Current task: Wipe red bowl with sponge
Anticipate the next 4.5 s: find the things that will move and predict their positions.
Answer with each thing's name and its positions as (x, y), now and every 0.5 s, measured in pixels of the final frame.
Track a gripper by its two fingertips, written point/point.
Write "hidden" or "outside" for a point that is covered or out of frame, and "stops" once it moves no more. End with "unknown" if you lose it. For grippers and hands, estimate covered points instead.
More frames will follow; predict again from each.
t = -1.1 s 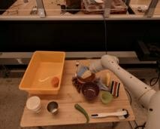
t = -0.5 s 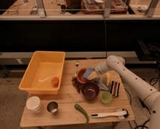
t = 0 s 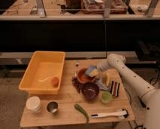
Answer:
blue sponge: (91, 71) (85, 71) (85, 71) (88, 71) (92, 71) (90, 71) (84, 73) (85, 74) (89, 74) (89, 73)
robot's right gripper: (92, 70)/(93, 70) (89, 68)/(90, 67) (83, 72)/(83, 71) (87, 73)/(87, 73) (93, 71)/(93, 70) (93, 69)/(94, 69) (84, 71)/(85, 71) (86, 73)/(87, 72) (91, 73)/(91, 72) (90, 71)/(90, 71)

